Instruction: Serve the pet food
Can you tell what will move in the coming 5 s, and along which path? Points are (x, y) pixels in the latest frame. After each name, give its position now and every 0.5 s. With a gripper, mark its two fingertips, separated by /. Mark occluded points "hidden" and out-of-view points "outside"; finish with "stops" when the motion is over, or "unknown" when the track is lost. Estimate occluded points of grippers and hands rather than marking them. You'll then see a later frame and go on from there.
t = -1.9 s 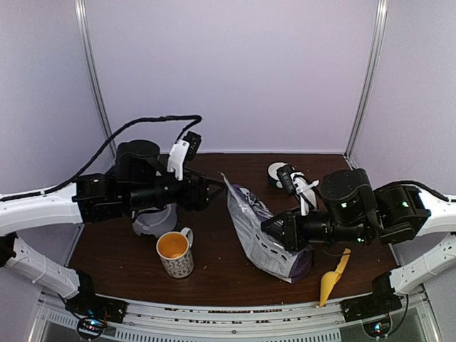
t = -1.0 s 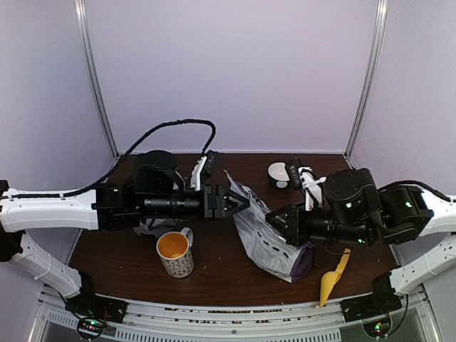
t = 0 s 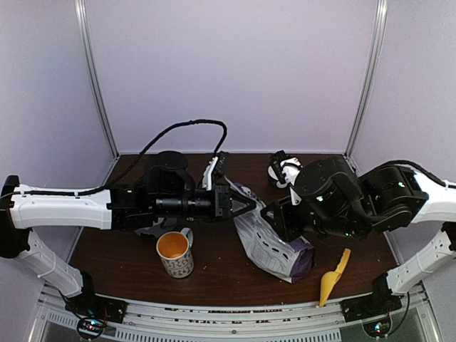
purple and white pet food bag: (268, 235) (268, 235) (268, 235) (269, 234) (269, 233) (269, 231) (269, 229) (270, 228) stops
robot's left gripper: (254, 205)/(254, 205) (254, 205)/(254, 205) (254, 206)/(254, 206) (253, 203)/(253, 203) (253, 204)/(254, 204) (253, 205)/(254, 205) (253, 208)/(253, 208) (250, 211)/(250, 211) (245, 213)/(245, 213) (223, 207)/(239, 204) (232, 199)/(255, 193)
robot's right gripper: (263, 213)/(273, 208) (263, 212)/(269, 209) (263, 211)/(263, 211) (265, 209)/(265, 209) (267, 208)/(267, 208) (269, 207)/(269, 207) (271, 204)/(271, 204) (271, 198)/(271, 198) (278, 188)/(278, 188) (281, 185)/(281, 185) (278, 189)/(279, 188)

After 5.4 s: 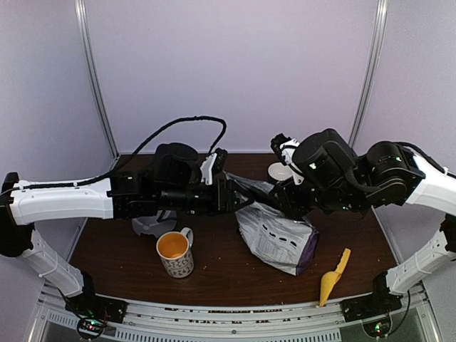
purple and white pet food bag: (273, 226) (273, 223) (262, 210) (258, 209) stops
robot's left gripper: (239, 202)/(252, 198) (248, 200)/(248, 200) (231, 168)/(231, 168) (222, 169)/(242, 169) (228, 174)/(252, 174) (230, 191)/(230, 191) (226, 176)/(229, 176) (203, 159)/(227, 162) (172, 164)/(195, 171) (169, 175)/(191, 180) (170, 177)/(192, 182)
robot's right gripper: (272, 194)/(287, 186) (274, 188)/(279, 185) (296, 163)/(296, 163) (279, 165)/(299, 159) (257, 165)/(280, 155) (267, 163)/(267, 163) (278, 160)/(283, 158) (278, 142)/(304, 138) (324, 207)/(347, 212) (334, 238)/(352, 254) (336, 254)/(349, 269)

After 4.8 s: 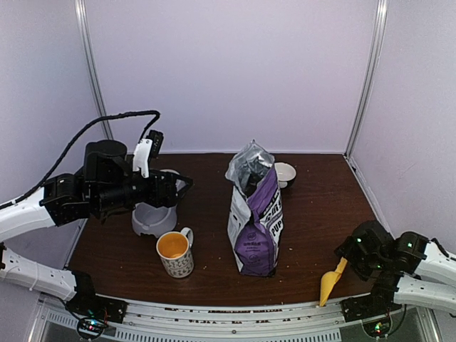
yellow plastic scoop: (333, 279) (324, 278) (306, 273) (302, 271) (306, 274) (312, 275) (315, 256) (308, 246) (299, 248) (296, 250) (295, 249)
robot's left gripper: (169, 176)/(192, 181) (172, 177)/(195, 182) (173, 178)/(196, 182) (176, 180)/(198, 185) (175, 180)/(198, 184) (175, 179)/(197, 184) (175, 160)/(194, 173) (239, 173)/(240, 199) (243, 201)/(236, 218) (251, 216)/(246, 226) (251, 219)/(247, 226)
robot's right gripper: (336, 251)/(352, 267) (319, 244)/(332, 254) (312, 245)/(329, 251) (304, 250)/(319, 254) (304, 254)/(312, 256) (306, 253)/(311, 255) (303, 229)/(307, 231) (286, 214)/(286, 213) (262, 231)/(260, 228) (262, 233)/(260, 230) (260, 237)/(259, 233)

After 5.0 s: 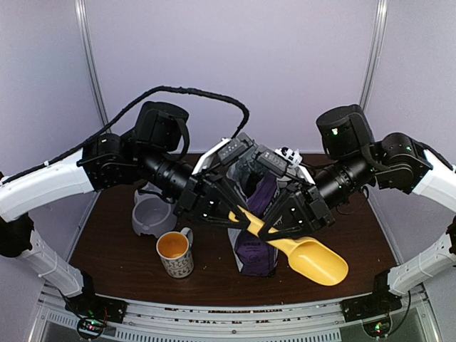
yellow plastic scoop: (295, 249) (295, 250) (277, 205) (252, 141) (252, 146) (252, 151) (251, 155) (250, 157) (246, 161) (240, 160) (228, 148)
robot's left gripper: (251, 219)/(247, 225) (250, 222)/(249, 225) (231, 191)/(232, 192) (202, 144)/(202, 143) (202, 151)/(202, 150) (200, 152)/(200, 151) (200, 154)/(200, 153) (202, 157)/(201, 153) (216, 165)/(217, 161) (216, 165)/(217, 161) (216, 167)/(217, 165)
robot's right gripper: (260, 236)/(259, 233) (260, 236)/(259, 227) (288, 177)/(296, 174) (299, 164)/(304, 173) (299, 154)/(300, 160) (297, 156)/(298, 158) (298, 156)/(298, 156) (298, 157)/(298, 157) (290, 159)/(290, 159) stops

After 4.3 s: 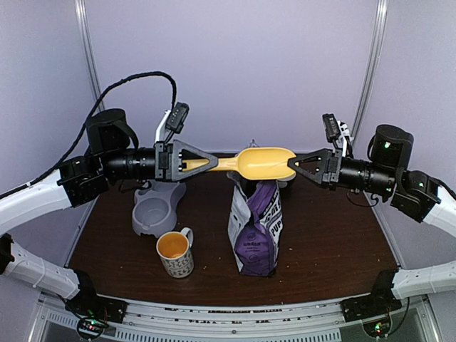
purple and white pet food bag: (255, 210) (255, 210) (255, 210) (255, 210) (255, 210) (255, 210) (255, 210) (261, 209) (266, 208) (259, 211) (259, 212)
yellow plastic scoop: (244, 164) (232, 152) (219, 140) (205, 133) (176, 158) (167, 169) (170, 179) (167, 178) (157, 179) (148, 185) (137, 174)
robot's left gripper: (216, 165)/(217, 161) (216, 166)/(217, 164) (216, 167)/(216, 166) (172, 132)/(173, 130) (149, 172)/(151, 171) (141, 175)/(143, 175) (145, 183)/(146, 183) (145, 184)/(146, 184) (129, 187)/(130, 185) (126, 195)/(127, 193) (108, 186)/(107, 186)
robot's right gripper: (289, 163)/(289, 163) (290, 162)/(290, 162) (290, 162)/(291, 164) (292, 157)/(304, 162) (267, 164)/(285, 165) (250, 159)/(268, 159) (264, 165)/(275, 165) (275, 163)/(275, 163) (284, 136)/(284, 136) (220, 197)/(220, 197) (227, 187)/(227, 187)

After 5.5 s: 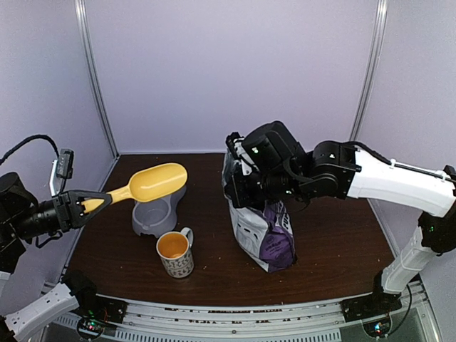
purple and white pet food bag: (259, 212) (261, 212) (260, 212) (260, 212) (259, 213) (242, 232) (243, 230) (244, 227) (241, 231) (235, 238) (233, 240)
yellow plastic scoop: (141, 187) (156, 182) (159, 176) (162, 179) (173, 182) (174, 195) (174, 202) (175, 208) (175, 215) (181, 221) (197, 224)
robot's left gripper: (112, 196)/(111, 197) (129, 189)/(129, 189) (132, 182)/(132, 182) (136, 186)/(137, 185) (146, 186)/(147, 186) (147, 199)/(148, 199) (143, 208)/(144, 209) (145, 211)/(146, 213) (148, 216)/(149, 218) (152, 219)/(155, 220) (161, 220)/(165, 221)
robot's right gripper: (227, 189)/(227, 189) (232, 185)/(248, 179) (279, 146)/(303, 142) (258, 167)/(278, 161) (257, 176)/(257, 176) (216, 210)/(216, 210) (215, 212)/(215, 212) (227, 201)/(227, 201) (223, 207)/(223, 207) (203, 225)/(203, 225) (202, 226)/(202, 226)

